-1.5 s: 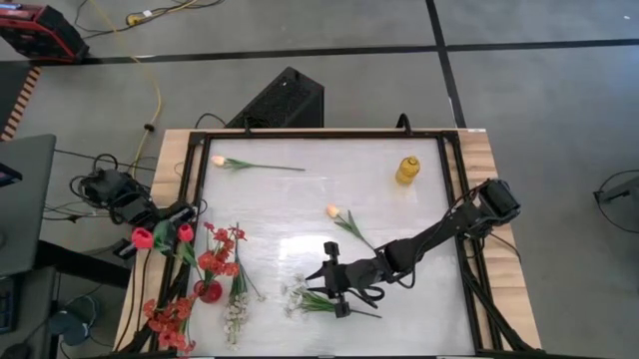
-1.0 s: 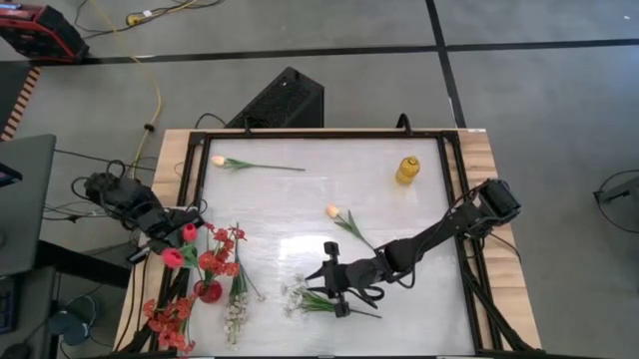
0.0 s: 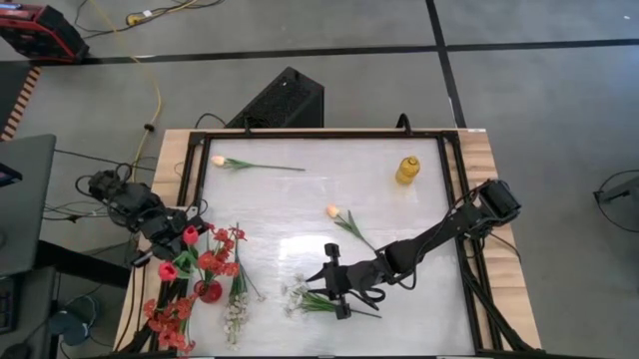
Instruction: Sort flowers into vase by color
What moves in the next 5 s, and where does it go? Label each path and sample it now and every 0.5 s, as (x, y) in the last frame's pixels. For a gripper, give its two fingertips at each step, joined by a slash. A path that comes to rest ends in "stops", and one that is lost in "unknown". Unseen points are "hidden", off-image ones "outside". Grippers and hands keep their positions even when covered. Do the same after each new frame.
red tulip stem with two blooms: (186, 261) (186, 263) (186, 265) (189, 268) (193, 273) (196, 276) (198, 277) stops
robot's left gripper: (183, 273)/(183, 273) (189, 280)/(189, 280) (186, 283)/(186, 283) (188, 290)/(188, 290) (193, 292)/(193, 292) (196, 293)/(196, 293) (197, 293)/(197, 293) (196, 294)/(194, 295) (199, 293)/(193, 296) (187, 284)/(180, 287) (184, 265)/(178, 268)

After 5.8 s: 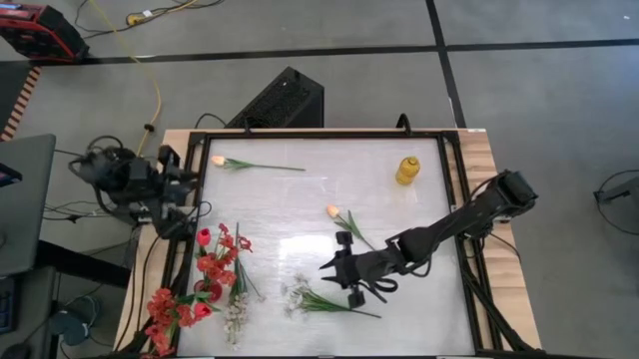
small white flower bunch: (319, 302) (319, 302) (319, 302) (319, 302) (319, 302) (319, 302) (319, 302) (319, 303) (318, 304) (332, 265) (346, 227)
robot's left gripper: (203, 176)/(203, 182) (200, 159)/(202, 165) (229, 168)/(232, 174) (254, 149)/(256, 155) (261, 171)/(261, 176) (260, 174)/(260, 179) (263, 186)/(264, 190) stops
robot's right gripper: (322, 277)/(320, 268) (329, 261)/(328, 252) (325, 264)/(323, 254) (325, 267)/(324, 258) (325, 264)/(325, 254) (329, 260)/(330, 251) (330, 288)/(331, 279) (333, 308)/(334, 297) (337, 321)/(338, 307) (340, 314)/(340, 313) (341, 270)/(341, 270)

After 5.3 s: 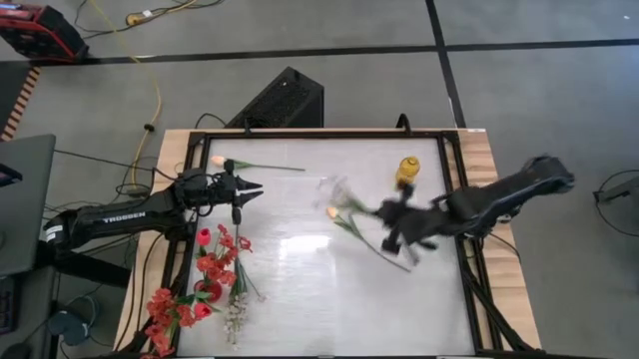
small white flower bunch: (354, 203) (382, 171) (410, 139) (422, 120) (415, 124) (412, 131) (412, 141) stops
robot's left gripper: (262, 187)/(263, 192) (261, 181)/(262, 185) (261, 177)/(262, 182) stops
robot's right gripper: (370, 215)/(371, 214) (413, 150)/(414, 150) (423, 139)/(424, 139) (417, 139)/(417, 139) (413, 143)/(414, 143) (410, 148)/(413, 147) (413, 158)/(423, 152) (405, 186)/(415, 175) (403, 241)/(410, 227) (331, 275)/(324, 259) (277, 264)/(269, 250)

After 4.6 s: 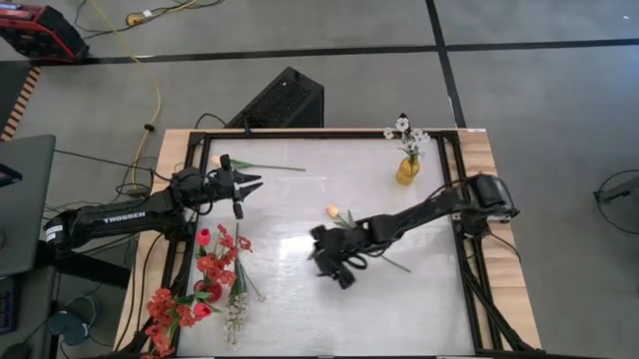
large white flower bunch: (238, 294) (238, 294) (238, 294) (238, 294) (238, 294) (238, 294) (238, 294) (238, 294) (252, 274) (277, 237) (294, 170)
robot's left gripper: (261, 178)/(263, 183) (259, 175)/(261, 180) (239, 168)/(241, 172) (229, 199)/(224, 205) (233, 201)/(231, 204) (233, 214)/(231, 216) (238, 226)/(228, 233) (241, 239)/(230, 244) (233, 239)/(233, 239) (246, 203)/(246, 203) (249, 151)/(249, 151)
robot's right gripper: (317, 274)/(309, 259) (274, 263)/(266, 249) (300, 263)/(290, 249) (339, 282)/(330, 267) (346, 292)/(338, 275) (346, 291)/(338, 275) (343, 285)/(335, 269) (343, 285)/(335, 269) (343, 286)/(336, 269) (346, 283)/(338, 267) (350, 263)/(344, 246)

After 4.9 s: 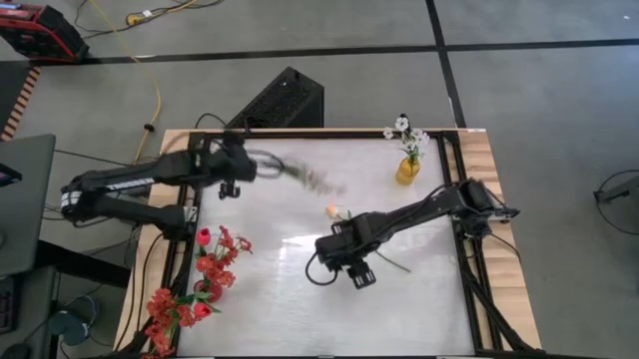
large white flower bunch: (297, 175) (284, 154) (274, 137) (271, 135) (268, 143) (286, 154) (291, 155) (333, 158) (387, 162) (429, 158) (457, 133)
robot's left gripper: (248, 158)/(248, 158) (249, 140)/(249, 140) (264, 157)/(264, 157) (286, 161)/(286, 161) (279, 157)/(279, 157) (287, 164)/(287, 164) (289, 163)/(289, 165) (274, 152)/(272, 165) (267, 159)/(266, 167) stops
robot's right gripper: (351, 268)/(345, 252) (307, 224)/(302, 206) (278, 181)/(279, 159) (278, 175)/(280, 153) (279, 164)/(281, 150) (278, 166)/(281, 150) (279, 161)/(280, 159) (303, 163)/(303, 161) (368, 172)/(368, 171) (404, 177)/(405, 176) (437, 154)/(438, 154)

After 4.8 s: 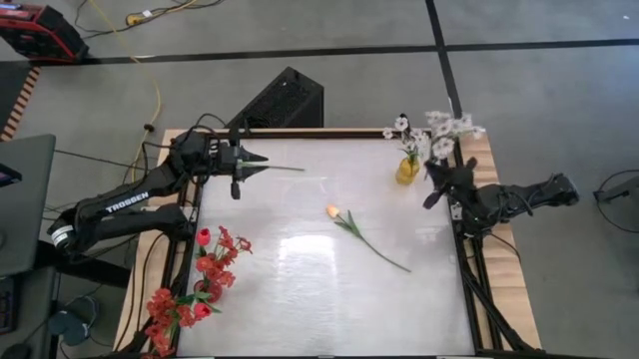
large white flower bunch: (446, 141) (473, 121) (466, 116) (458, 112) (455, 113) (447, 113) (434, 116) (427, 118) (421, 120) stops
robot's right gripper: (425, 163)/(426, 162) (440, 148)/(441, 148) (436, 140)/(437, 139) (427, 137)/(428, 136) (423, 136)/(424, 136) (419, 140)/(420, 139) (413, 145)/(414, 144) (409, 149)/(413, 147) (409, 154)/(417, 149) (414, 161)/(421, 154) (420, 133)/(428, 127)

